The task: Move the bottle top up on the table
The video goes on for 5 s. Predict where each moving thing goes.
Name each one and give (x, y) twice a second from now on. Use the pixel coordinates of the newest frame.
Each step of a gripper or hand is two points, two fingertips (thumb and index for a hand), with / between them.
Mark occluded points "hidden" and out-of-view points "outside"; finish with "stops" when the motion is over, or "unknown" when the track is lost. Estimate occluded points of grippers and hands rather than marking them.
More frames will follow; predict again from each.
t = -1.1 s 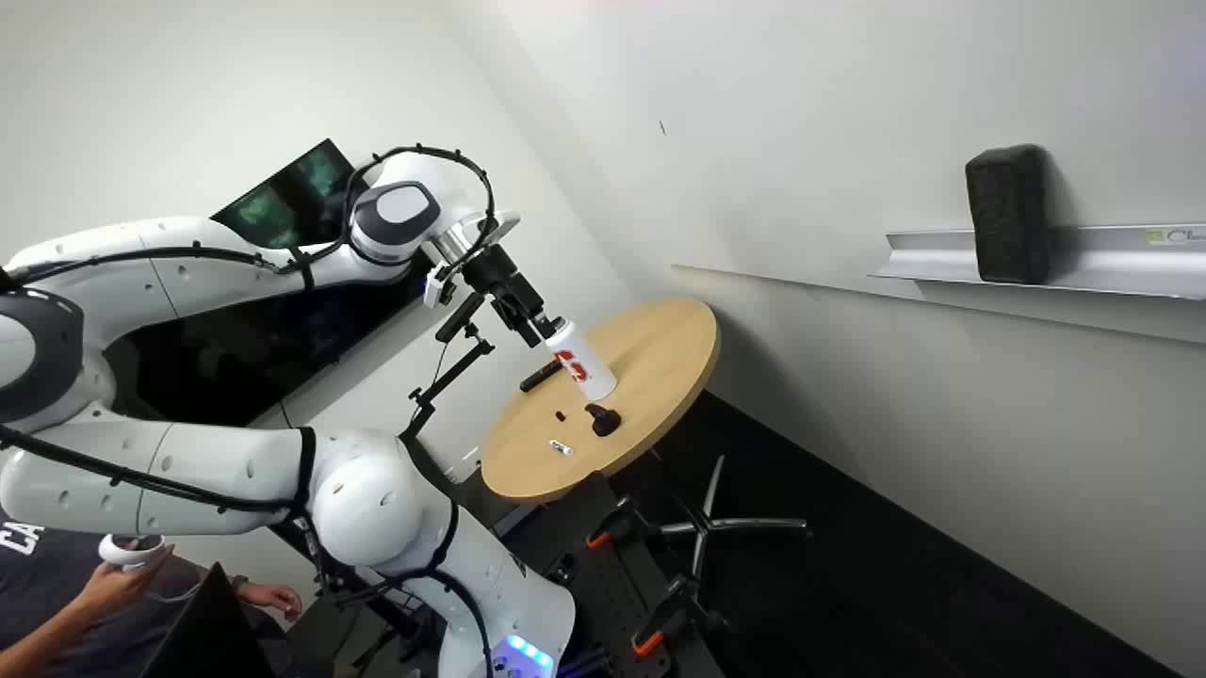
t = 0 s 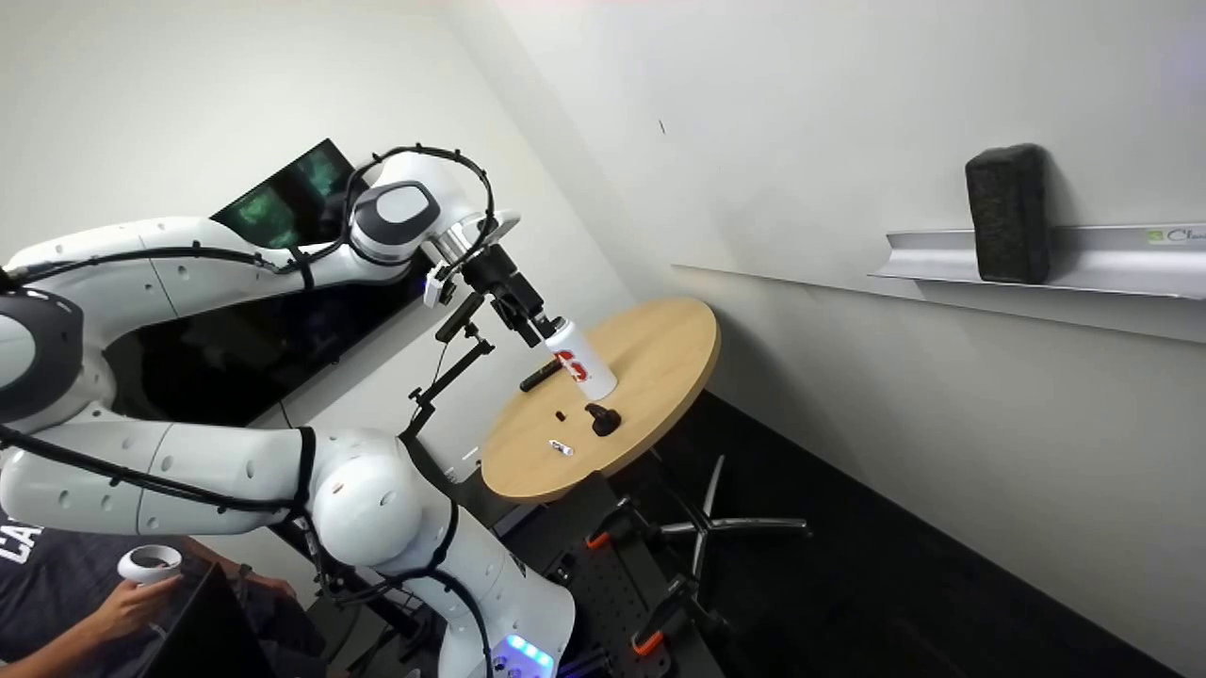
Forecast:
black bottle top: (603, 420) (603, 420) (603, 420) (603, 420) (603, 420) (603, 420) (603, 420) (603, 420) (603, 420) (601, 420) (607, 394)
human hand on the left: (143, 567)/(181, 576) (175, 542)/(204, 536) (100, 554)/(134, 559) (145, 568)/(178, 562) (166, 589)/(188, 601) (140, 578)/(171, 583) (135, 575)/(171, 578) (146, 581)/(184, 586) (149, 584)/(185, 589) (144, 565)/(176, 566) (205, 533)/(239, 533)
gripper: (553, 335)/(538, 344) (555, 332)/(533, 348) (556, 331)/(528, 351) (562, 331)/(535, 357) (579, 354)/(553, 384) (582, 381)/(557, 409) (585, 383)/(560, 411) (599, 393)/(572, 419) (600, 405)/(584, 421) (596, 411)/(591, 417) (603, 381)/(597, 387)

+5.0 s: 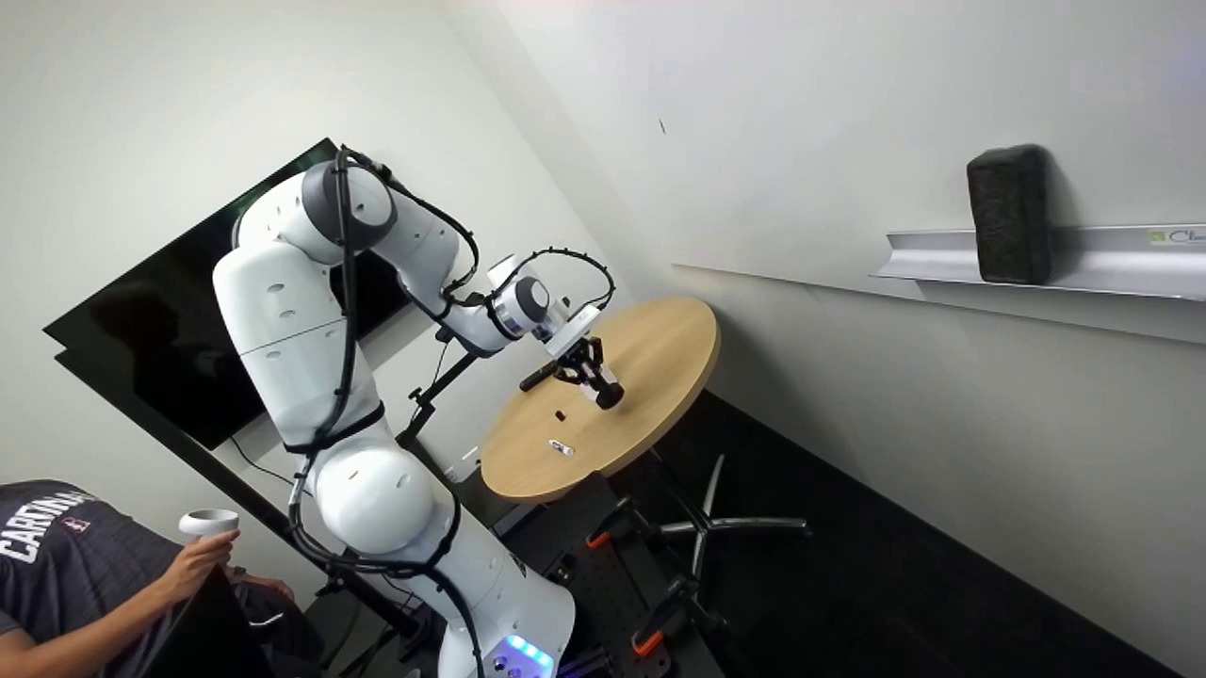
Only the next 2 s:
black bottle top: (607, 394) (633, 354) (653, 351) (660, 359) (663, 362)
human hand on the left: (205, 533)/(239, 533) (256, 541)/(283, 544) (269, 546)/(296, 550) (248, 544)/(279, 548) (171, 527)/(204, 529)
gripper: (603, 381)/(597, 387) (630, 339)/(624, 345) (650, 342)/(644, 348) (657, 346)/(648, 353) (650, 329)/(627, 350)

